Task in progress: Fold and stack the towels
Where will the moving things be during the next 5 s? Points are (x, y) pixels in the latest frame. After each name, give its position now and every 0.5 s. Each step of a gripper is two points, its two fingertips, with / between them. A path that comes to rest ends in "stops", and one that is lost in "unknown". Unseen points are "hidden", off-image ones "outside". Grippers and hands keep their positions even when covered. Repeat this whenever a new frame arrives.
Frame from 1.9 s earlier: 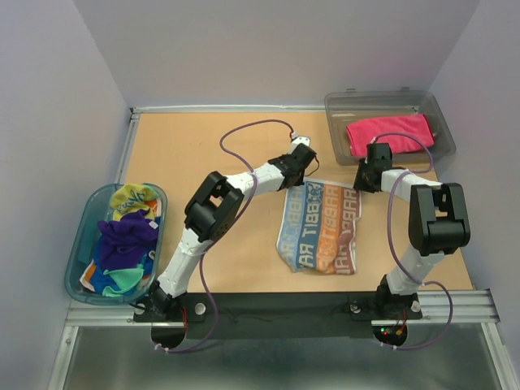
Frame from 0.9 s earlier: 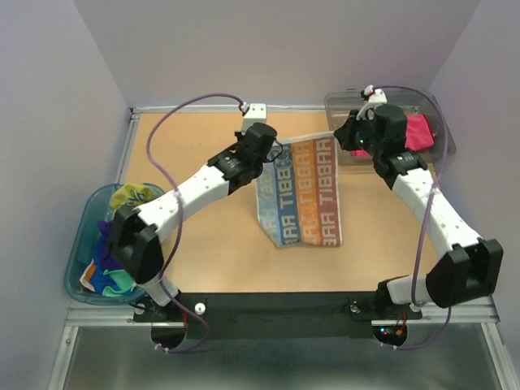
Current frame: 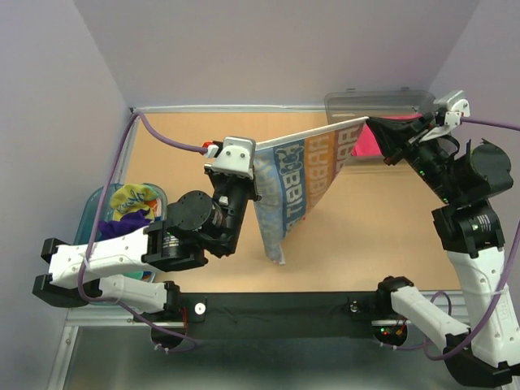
striped RABBIT towel: (299, 177) (226, 225) (240, 209) (248, 202) (247, 206) (247, 205) (247, 205) (246, 203) (263, 178) (287, 159) (285, 194)
robot's left gripper: (248, 149)/(248, 149) (216, 113)/(217, 113) (256, 143)/(257, 143) (272, 155)/(272, 155) (270, 161)/(271, 161) (269, 159)/(269, 159) (268, 158)/(268, 159) (262, 155)/(262, 155) (244, 111)/(245, 111) (223, 124)/(223, 125) (229, 138)/(230, 138)
robot's right gripper: (371, 113)/(371, 113) (349, 99)/(349, 99) (319, 161)/(332, 157) (312, 181)/(329, 175) (298, 200)/(309, 190) (295, 203)/(305, 194) (294, 195)/(296, 191) (296, 194)/(296, 194) (312, 119)/(312, 119) (333, 124)/(333, 124) (332, 132)/(332, 132)

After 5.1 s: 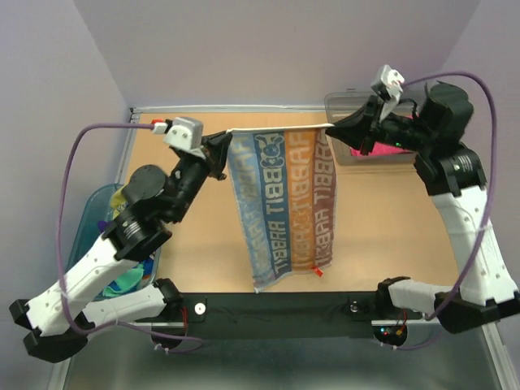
striped RABBIT towel: (284, 203) (280, 201) (277, 195) (278, 208) (279, 214) stops
robot's left gripper: (231, 132)/(232, 132) (234, 128)/(235, 128) (238, 134)/(238, 134) (242, 166)/(242, 166) (242, 190)/(242, 190) (243, 201)/(244, 201) (244, 220)/(244, 220) (243, 213)/(244, 213) (241, 204)/(241, 204) (239, 208)/(240, 208) (239, 210)/(239, 210)
robot's right gripper: (327, 124)/(327, 124) (306, 130)/(306, 130) (306, 141)/(306, 141) (314, 164)/(314, 164) (314, 196)/(314, 196) (316, 200)/(316, 200) (314, 219)/(314, 219) (313, 219)/(313, 219) (313, 209)/(313, 209) stops

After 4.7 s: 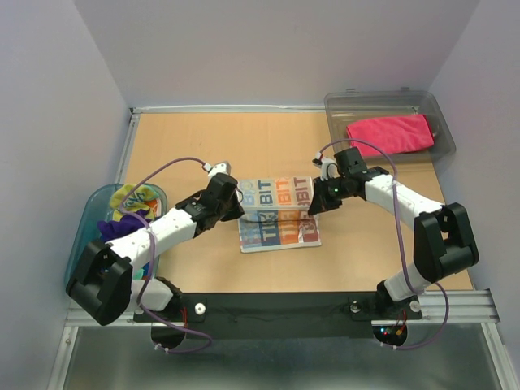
striped RABBIT towel: (279, 214) (277, 214) (275, 214) (275, 214) (275, 214) (274, 215) (274, 216) (274, 216) (276, 207) (279, 195) (279, 194)
robot's left gripper: (239, 209)/(239, 209) (240, 217)/(241, 217) (230, 230)/(235, 229) (226, 229)/(249, 226) (221, 208)/(243, 204) (215, 208)/(238, 205) (213, 218)/(235, 214) (220, 213)/(239, 209) (233, 189)/(248, 185) (223, 179)/(241, 173) (229, 232)/(247, 225)
robot's right gripper: (312, 212)/(312, 212) (313, 214)/(313, 214) (315, 221)/(321, 220) (309, 219)/(323, 215) (301, 215)/(307, 214) (306, 221)/(308, 221) (314, 243)/(318, 243) (307, 197)/(313, 197) (297, 176)/(301, 176) (296, 166)/(306, 167) (310, 189)/(325, 191)

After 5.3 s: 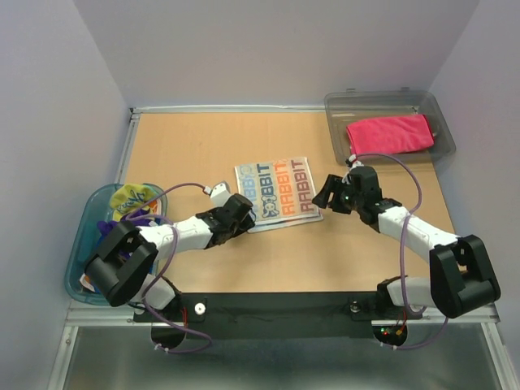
robot's left gripper: (238, 227)/(251, 221) (244, 223)/(248, 221) (247, 224)/(247, 223) (246, 222)/(246, 222) (247, 220)/(247, 220) (247, 220)/(247, 220) (249, 208)/(250, 208) (250, 227)/(251, 227) (251, 230)/(252, 229) stops
robot's right gripper: (312, 200)/(326, 203) (310, 202)/(324, 206) (309, 203)/(321, 207) (309, 206)/(319, 210) (311, 207)/(317, 210) (312, 198)/(312, 198) (315, 188)/(315, 188) (319, 202)/(319, 202) (321, 208)/(321, 208) (332, 201)/(338, 202) (321, 207)/(327, 208)

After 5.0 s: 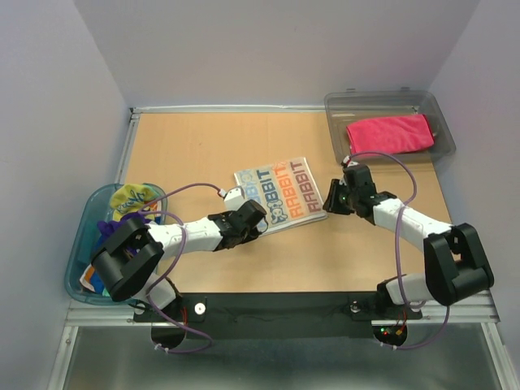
striped RABBIT towel: (280, 196) (280, 202) (280, 210) stops
robot's left gripper: (253, 232)/(254, 232) (250, 235)/(250, 234) (230, 237)/(252, 231) (243, 173)/(250, 170) (241, 184)/(247, 180) (214, 160)/(240, 155) (197, 169)/(225, 171) (203, 166)/(230, 171) (216, 164)/(240, 172) (236, 169)/(250, 178) (238, 175)/(247, 181)
robot's right gripper: (324, 206)/(329, 207) (323, 221)/(327, 222) (315, 214)/(327, 216) (291, 168)/(297, 170) (298, 175)/(303, 177) (302, 159)/(314, 154) (305, 175)/(312, 170) (304, 179)/(310, 174) (307, 178)/(307, 178) stops

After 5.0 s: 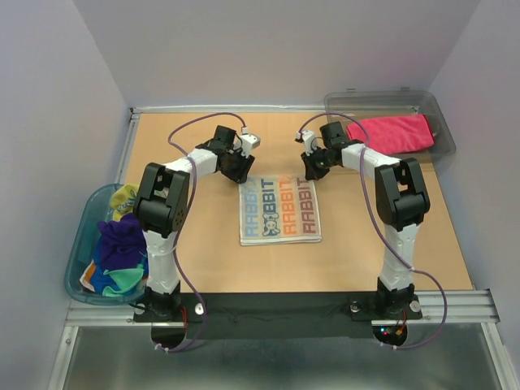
striped RABBIT towel: (279, 210) (276, 208) (275, 209) (274, 210) (274, 219) (274, 223) (274, 224) (273, 225) (272, 225) (271, 226) (267, 223)
robot's left gripper: (238, 175)/(247, 181) (243, 177)/(244, 178) (240, 176)/(240, 176) (237, 179)/(237, 179) (236, 198)/(236, 198) (235, 212)/(235, 212) (236, 220)/(236, 220) (224, 219)/(237, 218) (235, 209)/(250, 208) (235, 231)/(244, 229) (221, 221)/(237, 216)
robot's right gripper: (307, 179)/(307, 179) (307, 179)/(307, 179) (309, 176)/(309, 176) (310, 183)/(310, 183) (311, 204)/(311, 204) (312, 216)/(312, 216) (316, 218)/(316, 218) (311, 226)/(318, 225) (302, 214)/(307, 213) (302, 248)/(306, 248) (299, 216)/(306, 216)

